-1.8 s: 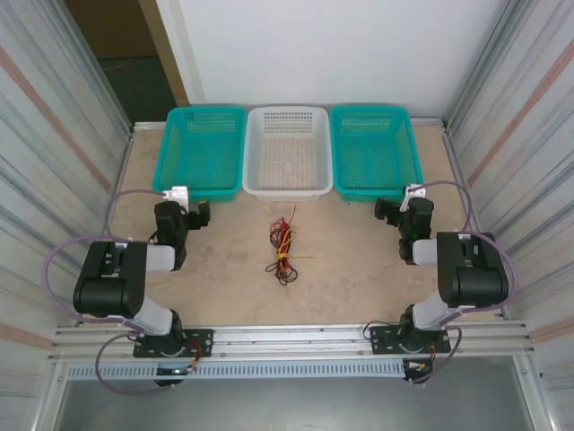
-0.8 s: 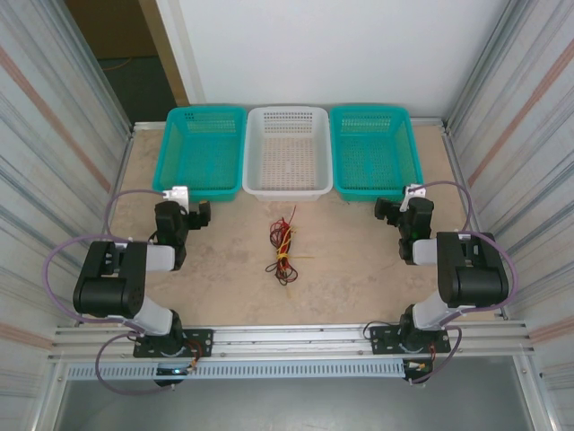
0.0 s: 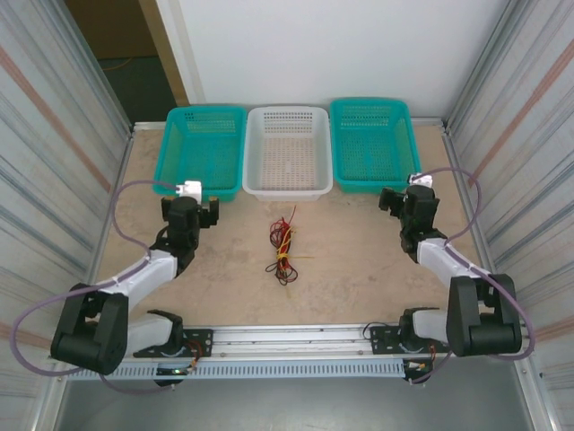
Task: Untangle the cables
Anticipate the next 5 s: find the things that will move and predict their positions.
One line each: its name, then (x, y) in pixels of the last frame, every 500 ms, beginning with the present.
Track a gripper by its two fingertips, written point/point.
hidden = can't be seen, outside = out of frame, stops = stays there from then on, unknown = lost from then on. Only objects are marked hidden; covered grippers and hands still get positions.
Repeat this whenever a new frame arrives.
tangled multicoloured cable bundle: (283, 250) (283, 250) (283, 250) (283, 250) (283, 250) (283, 250) (283, 250) (284, 251) (293, 231) (298, 216) (287, 221)
yellow cable: (286, 251) (286, 251) (286, 251) (286, 251) (286, 251) (286, 251) (286, 251) hidden (300, 219) (299, 217) (288, 222)
black cable: (283, 256) (283, 256) (283, 256) (283, 256) (283, 256) (283, 256) (283, 256) (286, 257) (296, 239) (302, 226) (292, 230)
red cable: (282, 242) (282, 242) (282, 242) (282, 242) (282, 242) (282, 242) (282, 242) (280, 243) (288, 223) (293, 207) (282, 213)
robot's left gripper: (176, 198)/(209, 199) (180, 198)/(208, 194) (241, 231)/(266, 232) (245, 238)/(272, 238) (251, 229)/(277, 228) (251, 230)/(275, 228) (232, 217)/(255, 210) (230, 229)/(252, 220) (241, 227)/(264, 216) (264, 216)/(286, 203) (273, 224)/(290, 208)
robot's right gripper: (390, 191)/(422, 197) (394, 180)/(423, 194) (365, 170)/(390, 177) (359, 177)/(380, 178) (354, 180)/(376, 180) (349, 181)/(375, 180) (275, 256)/(302, 251) (280, 265)/(293, 263) (300, 242)/(302, 242) (305, 231)/(306, 230) (291, 238)/(292, 237)

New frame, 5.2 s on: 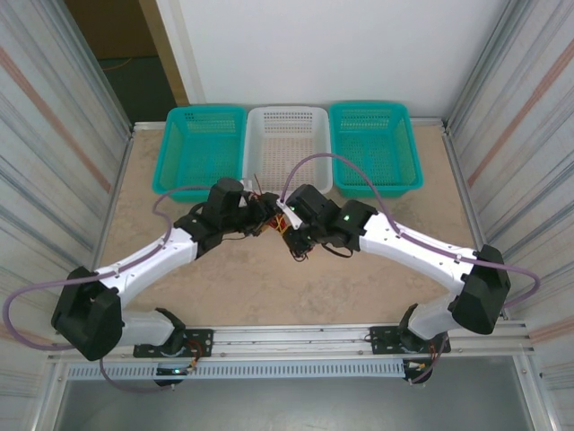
tangled multicoloured cable bundle: (280, 224) (282, 209) (284, 193) (287, 188) (288, 187) (285, 178) (282, 165) (282, 164) (284, 170) (276, 156) (272, 159)
yellow cable: (282, 225) (284, 209) (287, 193) (289, 190) (291, 189) (291, 182) (291, 172) (292, 165) (293, 166) (283, 167) (285, 165)
black cable: (286, 233) (289, 218) (291, 203) (294, 200) (295, 199) (294, 189) (292, 176) (292, 173) (294, 180) (286, 166) (282, 169)
red cable: (274, 218) (277, 202) (280, 187) (283, 183) (284, 182) (281, 173) (278, 161) (278, 160) (280, 166) (271, 152) (268, 154)
robot's left gripper: (274, 218)/(284, 206) (273, 208)/(275, 205) (282, 177)/(283, 175) (289, 167)/(289, 166) (290, 168)/(291, 167) (292, 136)/(290, 135) (279, 123)/(280, 122) (272, 146)/(275, 144) (285, 157)/(286, 157) (269, 131)/(271, 130) (261, 138)/(264, 137)
robot's right gripper: (289, 238)/(290, 237) (281, 231)/(297, 220) (331, 162)/(356, 166) (303, 175)/(309, 177) (309, 174)/(309, 174) (305, 162)/(305, 162) (309, 180)/(309, 180) (312, 153)/(312, 153) (321, 132)/(321, 132) (299, 198)/(299, 198) (331, 148)/(331, 148)

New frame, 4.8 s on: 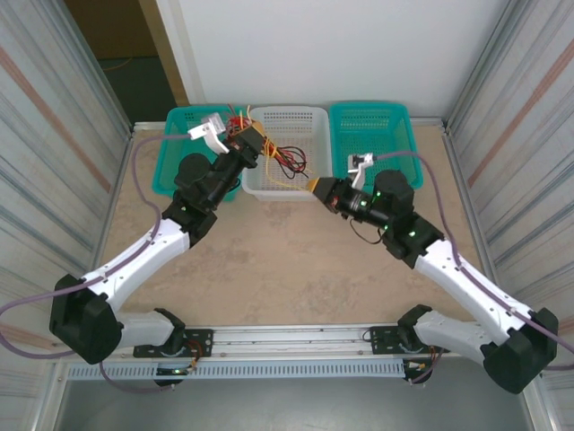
tangled multicoloured cable bundle: (266, 146) (282, 177) (289, 154) (252, 134) (248, 151) (243, 169) (233, 189) (239, 217) (273, 240) (290, 250) (288, 246)
yellow cable: (274, 166) (301, 163) (295, 157) (272, 158) (296, 160) (320, 162) (364, 143) (409, 110) (405, 113) (394, 128) (392, 113)
black cable: (277, 155) (291, 189) (299, 169) (265, 144) (261, 159) (257, 173) (246, 193) (251, 223) (282, 247) (297, 251) (293, 249)
red cable: (262, 142) (278, 172) (283, 148) (248, 130) (243, 149) (239, 168) (228, 188) (235, 214) (269, 237) (286, 246) (286, 240)
robot's left gripper: (258, 126)/(260, 125) (279, 156)/(281, 156) (288, 130)/(288, 130) (246, 112)/(248, 112) (235, 137)/(237, 136) (235, 159)/(237, 159) (224, 180)/(226, 179) (223, 195)/(225, 194) (272, 224)/(275, 224) (266, 228)/(288, 223) (242, 229)/(262, 224)
robot's right gripper: (310, 184)/(310, 184) (343, 116)/(343, 116) (323, 153)/(323, 154) (299, 203)/(299, 203) (344, 144)/(344, 144) (403, 120)/(403, 121) (457, 116)/(457, 116) (498, 90)/(498, 90) (489, 83)/(489, 84) (449, 87)/(449, 87) (446, 78)/(446, 78)

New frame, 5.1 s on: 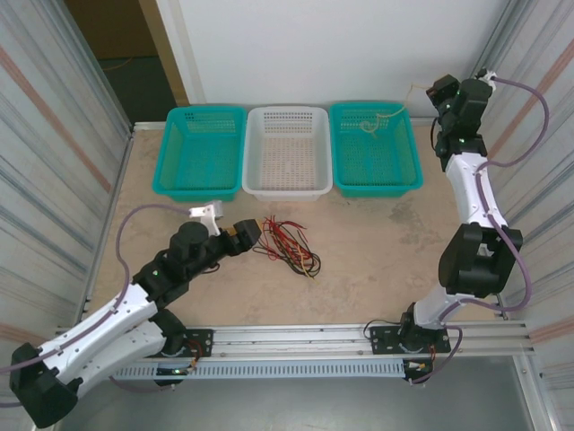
yellow cable: (392, 111) (397, 122) (399, 130) (395, 131) (395, 131) hidden (445, 136) (432, 115) (413, 141) (398, 151) (393, 156)
robot's left gripper: (241, 229)/(260, 224) (233, 230)/(254, 223) (234, 228)/(254, 221) (232, 228)/(250, 220) (235, 233)/(251, 225) (236, 236)/(252, 229) (244, 235)/(258, 229) (246, 232)/(259, 226) (247, 233)/(259, 227) (247, 231)/(263, 225) (251, 222)/(267, 217)
robot's right gripper: (445, 80)/(445, 80) (433, 100)/(436, 106) (430, 111)/(438, 123) (412, 129)/(427, 143) (381, 128)/(399, 131) (388, 134)/(399, 135) (390, 124)/(390, 124) (369, 118)/(369, 117) (361, 165)/(362, 165) (356, 171)/(366, 160) (371, 146)/(392, 142)

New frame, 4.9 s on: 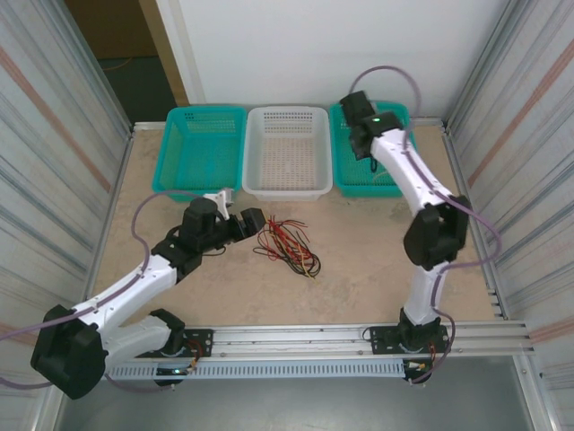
tangled multicoloured cable bundle: (288, 246) (288, 246) (288, 246) (288, 246) (288, 247) (280, 253) stops
black cable: (292, 249) (292, 249) (292, 249) (292, 248) (292, 247) (293, 214) (290, 185) (290, 173) (287, 142) (281, 154) (288, 165)
robot's left gripper: (250, 223)/(266, 217) (253, 229)/(268, 223) (250, 237)/(262, 232) (244, 241)/(254, 235) (250, 234)/(260, 228) (262, 216)/(271, 213) (262, 191)/(274, 194) (283, 177)/(287, 179) (283, 141)/(284, 141) (267, 123)/(282, 118) (239, 162)/(254, 159)
robot's right gripper: (367, 148)/(387, 141) (300, 223)/(312, 219) (287, 242)/(297, 239) (272, 243)/(277, 242) (272, 232)/(273, 231) (277, 185)/(277, 185) (289, 153)/(289, 153) (290, 140)/(291, 140) (312, 146)/(323, 150) (320, 179)/(334, 183) (283, 225)/(297, 224)

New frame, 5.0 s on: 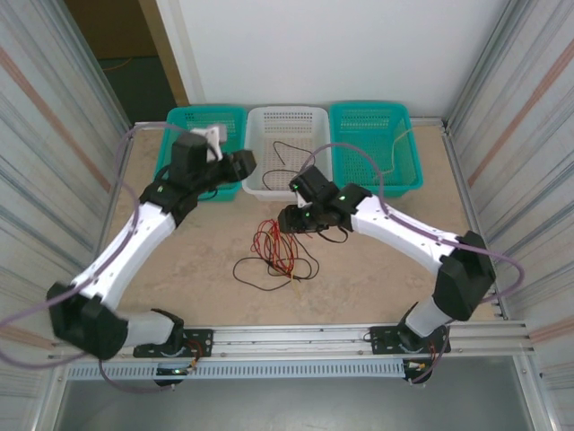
red cable: (286, 242) (286, 242) (285, 239) (285, 224) (295, 193) (301, 169) (306, 164) (304, 176) (262, 162) (206, 134) (215, 157)
robot's left gripper: (240, 161)/(254, 158) (226, 220)/(237, 216) (232, 229)/(242, 225) (254, 219)/(263, 217) (276, 189)/(288, 194) (290, 192)/(301, 199) (298, 198)/(301, 200) (310, 209)/(310, 210) (279, 168)/(280, 168) (214, 112)/(215, 112) (204, 131)/(221, 128)
robot's right gripper: (284, 225)/(298, 223) (278, 244)/(288, 242) (284, 247)/(285, 247) (283, 215)/(283, 215) (294, 177)/(294, 177) (305, 149)/(305, 149) (315, 136)/(315, 136) (328, 133)/(329, 133) (332, 133)/(343, 141) (302, 167)/(315, 173) (283, 201)/(299, 203)

